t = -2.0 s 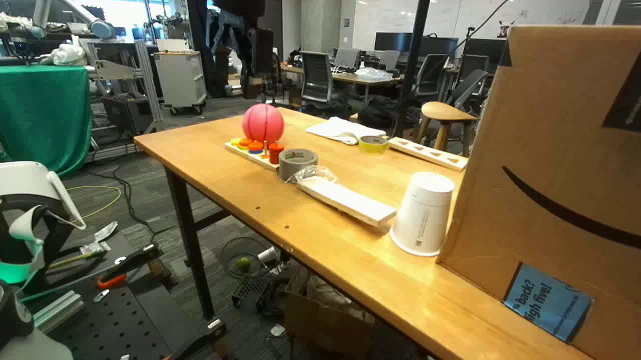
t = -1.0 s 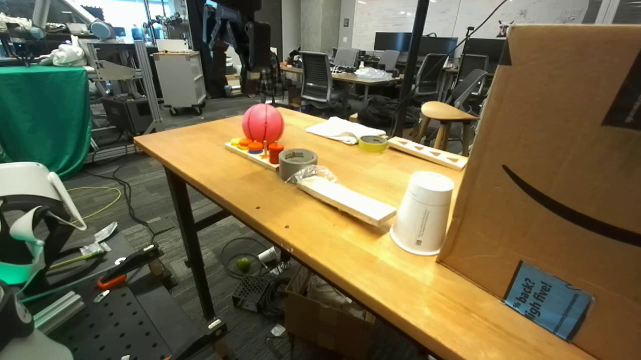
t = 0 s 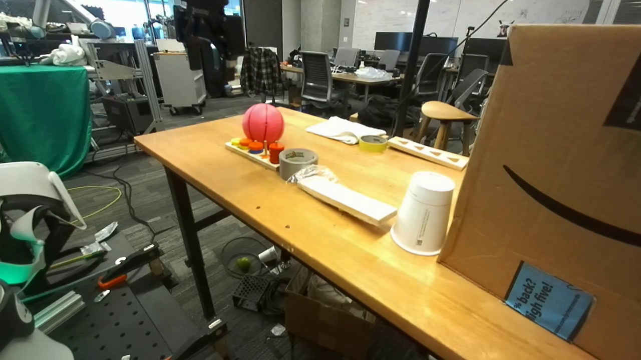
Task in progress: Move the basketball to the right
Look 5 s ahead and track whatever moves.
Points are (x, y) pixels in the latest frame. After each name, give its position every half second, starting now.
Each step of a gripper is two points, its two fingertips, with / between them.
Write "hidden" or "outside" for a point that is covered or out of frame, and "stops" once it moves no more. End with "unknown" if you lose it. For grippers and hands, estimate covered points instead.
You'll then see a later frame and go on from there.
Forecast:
pink mini basketball: (263, 124) (263, 124) (263, 124) (263, 124) (263, 124) (263, 124) (263, 124) (286, 128) (310, 131) (328, 132) (347, 133)
gripper: (227, 80)/(196, 71) (181, 60)/(146, 60) (203, 61)/(170, 63) (214, 73)/(184, 71) (225, 93)/(198, 88) (221, 105)/(195, 96) (235, 111)/(207, 103) (284, 108)/(256, 100) (331, 61)/(297, 59) (256, 88)/(222, 83) (230, 99)/(195, 94)

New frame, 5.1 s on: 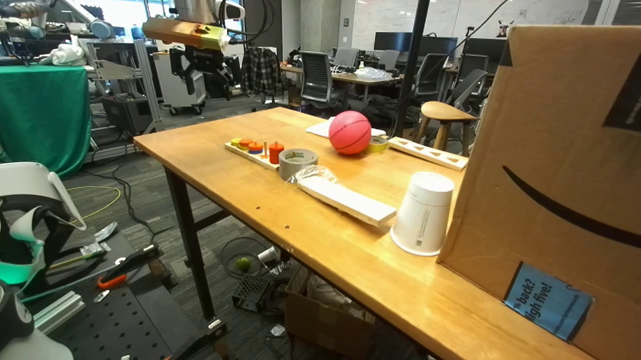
pink mini basketball: (350, 133) (366, 141) (397, 148) (436, 153) (438, 153) (422, 150) (407, 147) (408, 147) (412, 148) (414, 147) (426, 150)
gripper: (229, 99)/(194, 94) (230, 99)/(196, 95) (260, 104)/(229, 100) (291, 119)/(262, 114) (310, 123)/(281, 118) (321, 115)/(292, 110) (329, 106)/(301, 102) (345, 107)/(317, 104) (373, 118)/(345, 114) (412, 127)/(380, 122) (502, 72)/(452, 78)

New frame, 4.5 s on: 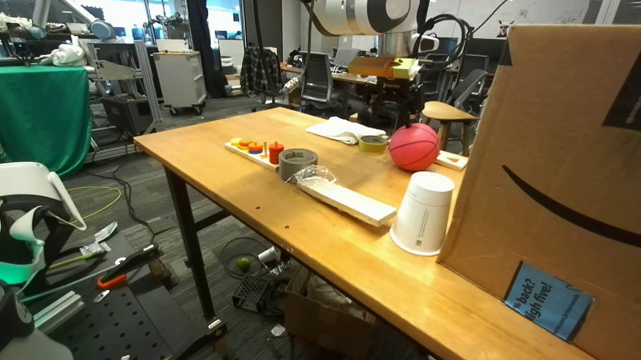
pink mini basketball: (414, 147) (426, 150) (438, 153) (413, 145) (397, 142) (398, 143) (408, 144) (415, 145) stops
gripper: (408, 127)/(376, 122) (499, 77)/(451, 82) (438, 58)/(394, 66) (374, 60)/(337, 73) (337, 62)/(307, 82) (331, 75)/(305, 95) (354, 83)/(329, 103) (383, 99)/(358, 119) (396, 111)/(370, 131) (397, 112)/(373, 134) (409, 120)/(383, 143)

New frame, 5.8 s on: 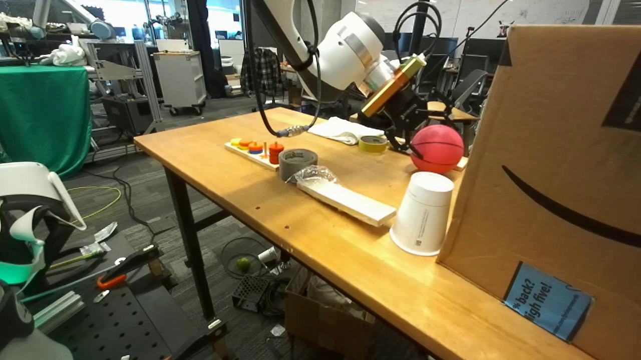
pink mini basketball: (437, 149) (430, 152) (413, 153) (396, 158) (410, 166) (432, 170) (432, 169) (419, 167) (427, 171) (440, 177) (443, 174)
gripper: (458, 130)/(426, 157) (502, 122)/(461, 153) (439, 95)/(406, 125) (394, 88)/(365, 117) (364, 94)/(338, 120) (369, 119)/(341, 144) (379, 143)/(348, 165) (400, 142)/(365, 159) (419, 149)/(382, 162) (449, 154)/(407, 168) (459, 139)/(417, 158)

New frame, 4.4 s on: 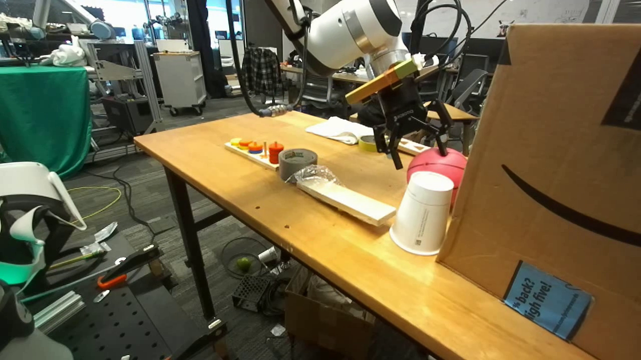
pink mini basketball: (439, 178) (443, 175) (436, 171) (427, 167) (418, 166) (411, 162) (413, 159) (415, 158) (412, 160) (426, 164) (445, 169)
gripper: (444, 156)/(402, 169) (458, 142)/(416, 160) (454, 131)/(414, 157) (425, 127)/(388, 151) (351, 105)/(320, 124) (330, 116)/(299, 130) (339, 124)/(307, 136) (351, 133)/(319, 143) (377, 142)/(343, 148) (410, 144)/(373, 150) (460, 72)/(418, 96)

